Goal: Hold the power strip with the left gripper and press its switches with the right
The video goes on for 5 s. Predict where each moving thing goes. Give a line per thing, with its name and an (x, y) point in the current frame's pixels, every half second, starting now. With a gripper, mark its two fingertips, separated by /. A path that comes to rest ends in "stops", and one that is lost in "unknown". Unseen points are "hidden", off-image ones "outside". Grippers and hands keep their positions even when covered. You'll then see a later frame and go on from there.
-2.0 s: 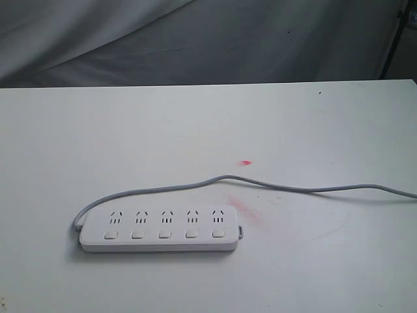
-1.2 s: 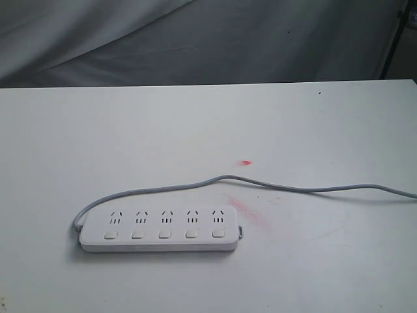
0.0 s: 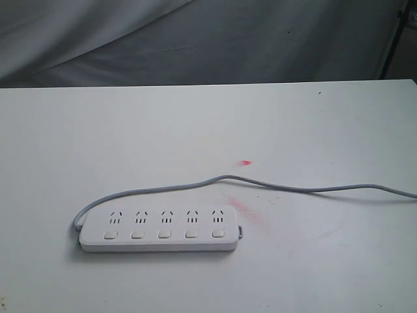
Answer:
robot's left gripper: outside outside (66, 163)/(66, 163) (73, 177)/(73, 178) (83, 160)/(77, 200) (85, 160)/(78, 205) (102, 176)/(97, 217) (104, 190)/(94, 233) (107, 193)/(98, 236) stops

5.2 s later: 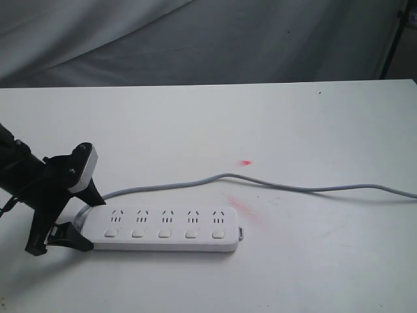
robot's right gripper: outside outside outside outside (366, 133)/(366, 133) (233, 172)/(233, 172) (156, 159)/(156, 159) (139, 182)/(140, 180) (134, 185)/(145, 169) (138, 187)/(146, 169) (135, 190)/(142, 174)

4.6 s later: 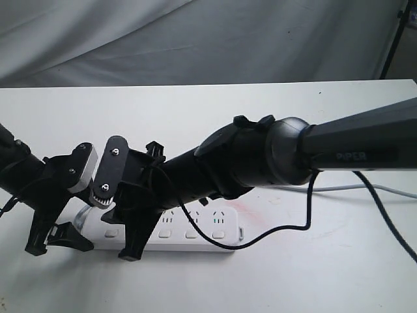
robot's right gripper: (136, 185)/(143, 168) (136, 193)/(143, 176) (133, 198)/(139, 180) (135, 197)/(140, 179) (136, 198)/(141, 181) (137, 199)/(141, 182) (137, 201)/(142, 183) (141, 208)/(145, 190) (140, 184)/(145, 166) (164, 192)/(169, 174) (158, 197)/(163, 179)

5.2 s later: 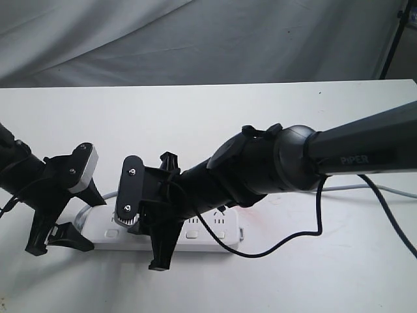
robot's right gripper: (160, 200)/(164, 182) (160, 204)/(164, 186) (160, 206)/(164, 189) (162, 207)/(167, 190) (164, 209)/(169, 191) (181, 187)/(187, 169) (186, 195)/(191, 177) (183, 198)/(188, 180) (184, 204)/(189, 187) (185, 205)/(189, 188) (183, 210)/(188, 193)

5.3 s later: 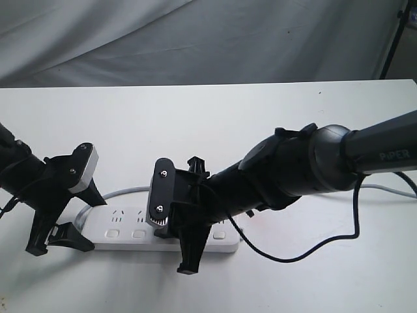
robot's right gripper: (187, 215)/(191, 197) (190, 178)/(196, 160) (208, 197)/(213, 179) (209, 205)/(214, 187) (209, 211)/(214, 194) (208, 215)/(213, 197) (211, 220)/(216, 202) (223, 189)/(230, 171) (235, 208)/(242, 190) (237, 213)/(243, 196) (237, 215)/(243, 198)

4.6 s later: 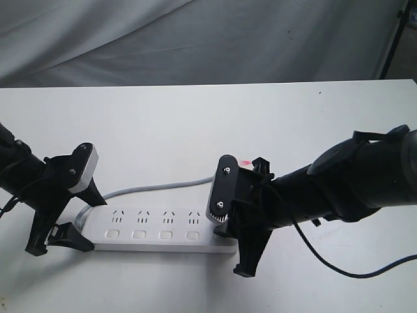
robot's right gripper: (237, 215)/(243, 197) (237, 215)/(243, 198) (232, 220)/(238, 202) (233, 189)/(241, 171) (251, 170)/(251, 169) (316, 123)/(316, 123) (406, 122)/(406, 122) outside outside outside outside

